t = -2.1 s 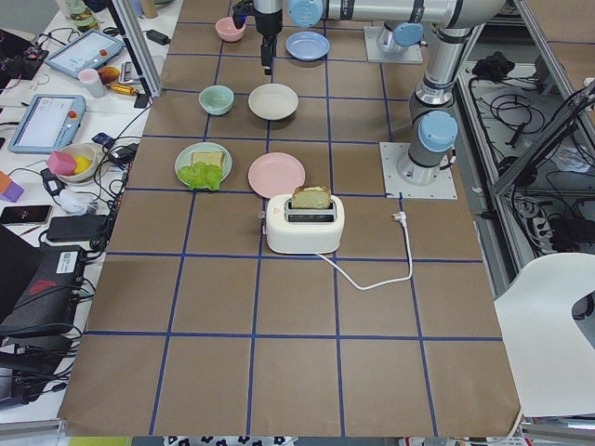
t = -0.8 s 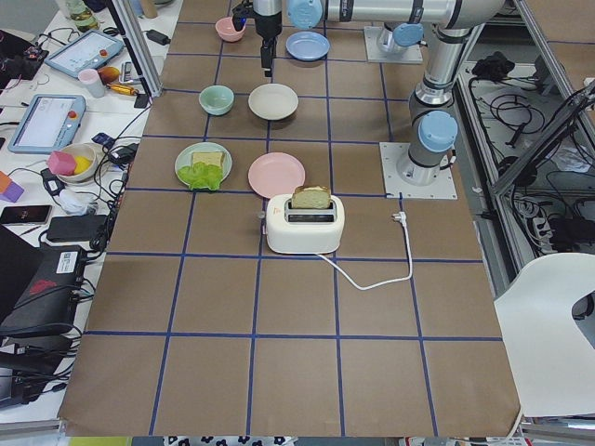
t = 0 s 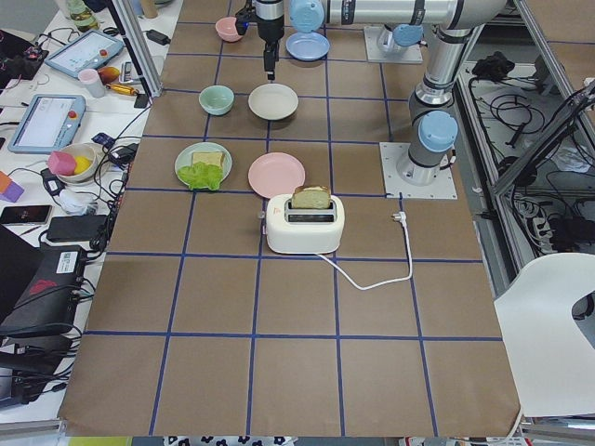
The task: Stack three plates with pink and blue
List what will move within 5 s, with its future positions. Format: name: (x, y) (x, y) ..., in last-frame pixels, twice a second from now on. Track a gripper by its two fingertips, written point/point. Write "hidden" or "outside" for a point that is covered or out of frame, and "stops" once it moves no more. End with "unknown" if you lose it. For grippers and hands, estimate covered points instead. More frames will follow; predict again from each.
pink plate: (276, 175) (276, 175) (276, 175) (276, 175) (276, 174) (275, 172) (274, 169) (271, 163) (268, 156) (269, 131) (270, 105)
robot's left gripper: (272, 79)/(275, 62) (272, 79)/(275, 62) (270, 85)/(273, 67) (263, 111)/(266, 92) (271, 148)/(273, 129) (277, 156)/(279, 141) (279, 156)/(279, 147) (277, 152)/(277, 149) (272, 136)/(272, 135) (269, 101)/(269, 100) (275, 77)/(275, 76)
robot's right gripper: outside outside outside outside (300, 4)/outside (302, 13)/(303, 3) (307, 28)/(308, 18) (307, 33)/(308, 25) (308, 35)/(310, 31) (310, 37)/(310, 36) (307, 33)/(307, 32)

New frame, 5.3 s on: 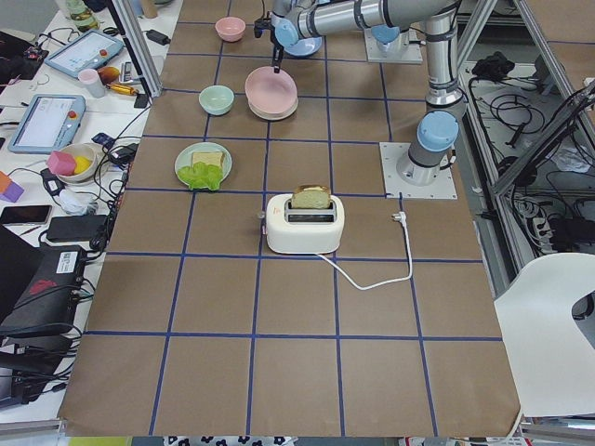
blue plate: (301, 42) (295, 32) (290, 28) (285, 25) (282, 30) (280, 47) (278, 65) (277, 80) (275, 90) (274, 93) (273, 95)
robot's left gripper: (277, 73)/(277, 72) (281, 74)/(281, 73) (273, 74)/(277, 64) (272, 71)/(277, 57) (283, 69)/(285, 53) stops
robot's right gripper: (303, 25)/(304, 25) (299, 16)/(299, 15) (298, 11)/(298, 11) (293, 4)/(293, 3) (288, 14)/(288, 14) (287, 34)/(287, 34) (284, 47)/(284, 47) (287, 66)/(288, 66) (285, 75)/(285, 74) (283, 78)/(284, 77) (276, 73)/(280, 67)

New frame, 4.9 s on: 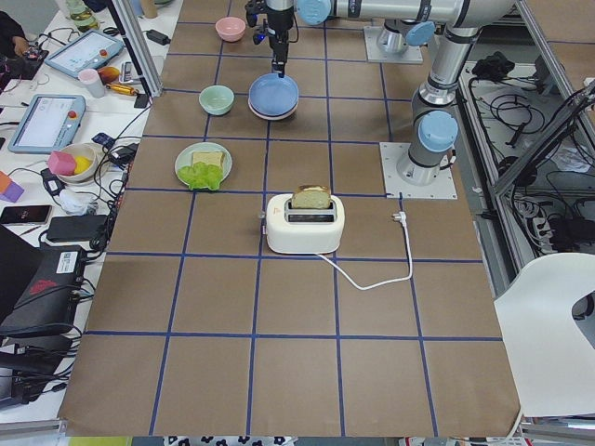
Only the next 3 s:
robot's right gripper: (279, 76)/(282, 73) (270, 55)/(275, 47) (263, 28)/(268, 18) (266, 0)/outside outside outside outside

